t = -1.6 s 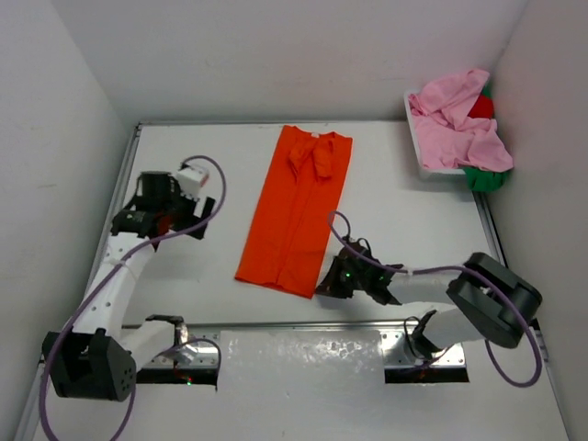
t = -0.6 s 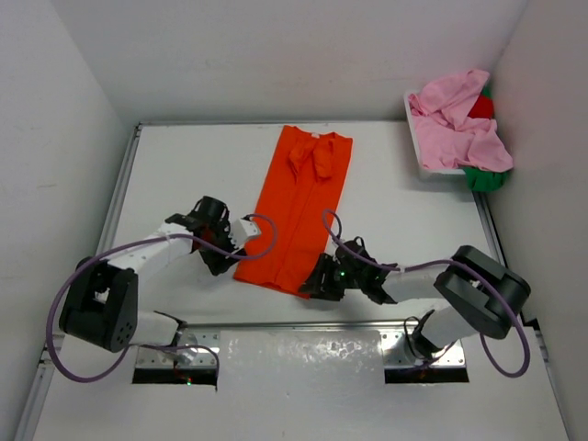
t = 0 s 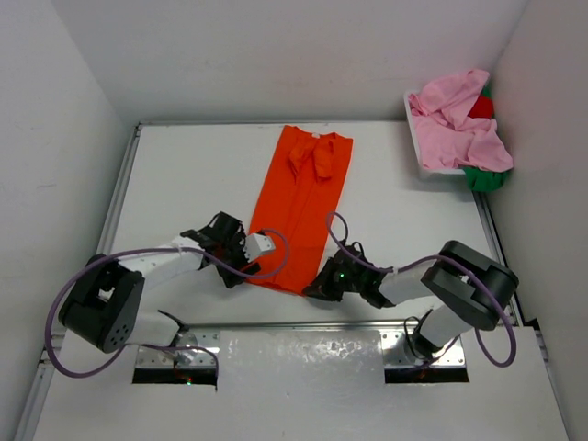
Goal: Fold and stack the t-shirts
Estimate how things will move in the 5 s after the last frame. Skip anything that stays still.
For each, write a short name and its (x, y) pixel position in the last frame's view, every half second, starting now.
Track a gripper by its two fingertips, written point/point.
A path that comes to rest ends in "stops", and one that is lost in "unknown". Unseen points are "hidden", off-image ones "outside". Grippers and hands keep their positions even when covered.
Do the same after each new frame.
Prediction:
orange t-shirt: (296, 211) (305, 213) (312, 214) (312, 214) (312, 212) (312, 198) (312, 184) (312, 182) stops
robot's left gripper: (234, 263)/(242, 282) (233, 257)/(240, 279) (268, 274)/(258, 298) (282, 280)/(269, 298) (281, 290)/(279, 292) (289, 224)/(289, 226) (283, 190)/(283, 191) (281, 183)/(282, 185) (264, 161)/(278, 179) (270, 165)/(280, 180) (270, 175)/(281, 187)
robot's right gripper: (305, 291)/(305, 292) (325, 292)/(325, 292) (343, 293)/(353, 296) (343, 297)/(357, 298) (345, 293)/(345, 293) (341, 228)/(341, 228) (343, 194)/(343, 194) (342, 190)/(342, 190) (350, 174)/(357, 175) (339, 186)/(341, 186) (335, 188)/(336, 188)

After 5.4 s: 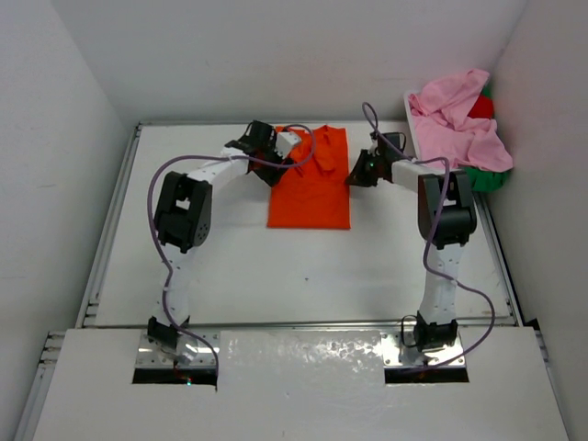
orange t-shirt: (310, 179) (310, 179) (310, 179) (309, 178) (302, 202) (304, 234) (303, 234) (307, 225) (310, 218) (315, 207) (323, 200)
robot's left gripper: (268, 170)/(279, 181) (267, 195)/(273, 215) (269, 210)/(272, 230) (273, 218)/(273, 220) (261, 243)/(262, 245) (259, 255)/(260, 257) (260, 222)/(261, 224) (272, 198)/(273, 200) (281, 188)/(282, 190) (287, 180)/(290, 182) (274, 153)/(290, 160)
robot's right gripper: (346, 181)/(348, 182) (351, 201)/(363, 204) (341, 226)/(353, 229) (341, 226)/(341, 226) (341, 246)/(341, 246) (345, 265)/(346, 265) (348, 232)/(349, 232) (350, 216)/(351, 216) (352, 208)/(352, 209) (356, 201)/(356, 201) (361, 173)/(369, 174)

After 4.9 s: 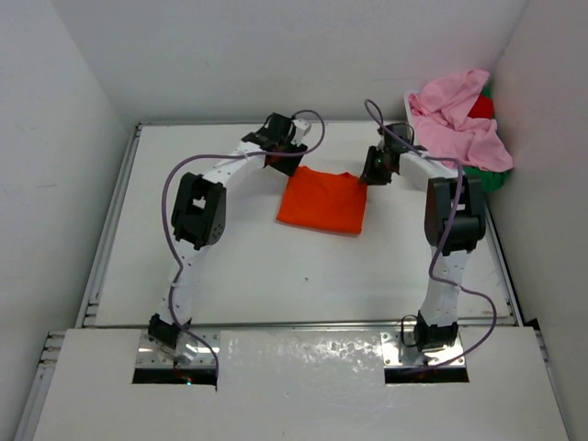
orange t-shirt: (323, 200) (323, 200) (323, 200) (323, 199) (323, 199) (325, 200) (306, 194) (232, 170) (182, 158) (165, 154) (165, 153)
robot's left gripper: (279, 164)/(293, 172) (261, 148)/(274, 153) (300, 165)/(305, 168) (281, 157)/(293, 162) (279, 186)/(292, 189) (286, 200)/(294, 203) (277, 197)/(279, 197) (190, 164)/(191, 164) (148, 161)/(150, 161) (131, 155)/(133, 154) (113, 164)/(139, 157)
robot's right gripper: (361, 181)/(367, 183) (370, 160)/(372, 160) (357, 184)/(358, 184) (359, 176)/(360, 176) (370, 167)/(372, 167) (374, 189)/(376, 189) (376, 181)/(378, 182) (381, 180)/(383, 180) (386, 177)/(388, 177) (388, 179)/(391, 179) (390, 167)/(397, 166)

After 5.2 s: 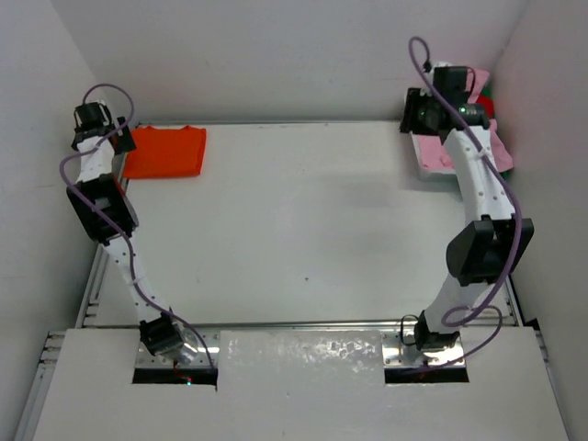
pink t-shirt: (455, 126) (455, 126) (455, 126) (455, 126) (455, 126) (455, 126) (455, 126) (455, 112) (425, 106) (371, 168) (311, 214)
robot's left gripper: (101, 156)/(129, 148) (134, 122)/(164, 124) (143, 148)/(171, 149) (145, 146)/(173, 147) (146, 145)/(174, 145) (147, 149)/(175, 150) (147, 150)/(174, 150) (147, 149)/(174, 149) (140, 130)/(169, 131) (135, 119)/(166, 121) (145, 140)/(174, 143)
robot's right gripper: (405, 128)/(419, 129) (438, 135)/(458, 142) (447, 152)/(469, 154) (455, 156)/(455, 156) (457, 130)/(481, 132) (443, 161)/(464, 163) (453, 164)/(454, 164) (463, 134)/(464, 134) outside (381, 52)/(382, 53) (348, 187)/(375, 182)

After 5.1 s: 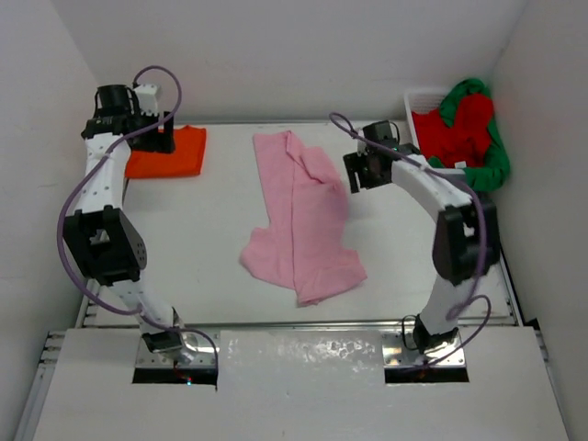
pink t-shirt: (302, 220) (302, 220) (304, 219) (248, 189) (198, 161) (244, 216) (259, 232) (259, 232) (269, 231) (282, 230) (290, 229)
robot's left gripper: (151, 144)/(177, 147) (250, 259)/(257, 281) (260, 260)/(261, 265) (180, 135)/(182, 136) outside (299, 149)/(319, 168) (174, 76)/(208, 94) (150, 260)/(162, 274) (145, 257)/(151, 274) (200, 250)/(200, 252) (209, 265)/(212, 278)
robot's right gripper: (354, 189)/(372, 184) (351, 255)/(372, 249) (349, 278)/(353, 278) (312, 256)/(312, 256) (271, 230)/(271, 230) (329, 254)/(340, 261) (311, 240)/(331, 234) (288, 268)/(298, 259) (313, 257)/(313, 257) (357, 237)/(373, 237) (358, 260)/(381, 256)

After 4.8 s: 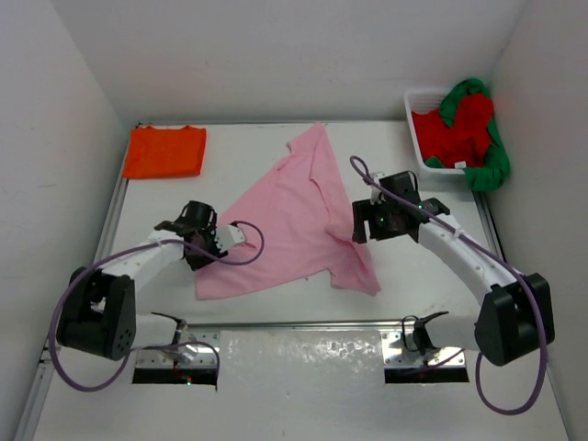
pink t-shirt: (291, 229) (287, 231) (283, 232) (290, 191) (306, 116) (312, 93) (306, 199) (296, 223) (296, 223) (296, 223) (300, 210)
robot's left gripper: (200, 254)/(204, 265) (208, 276)/(209, 295) (193, 285)/(192, 297) (201, 279)/(201, 281) (222, 64)/(224, 65) (209, 84)/(211, 86) (196, 223)/(202, 251) (204, 237)/(208, 267) (205, 277)/(204, 310) (197, 294)/(197, 295) (205, 247)/(205, 249)
robot's right gripper: (356, 238)/(378, 233) (356, 282)/(379, 277) (353, 282)/(370, 279) (350, 282)/(350, 282) (382, 50)/(383, 50) (395, 98)/(395, 98) (366, 267)/(366, 267) (363, 260)/(363, 261) (365, 263)/(365, 263) (367, 263)/(367, 263) (373, 233)/(373, 233)

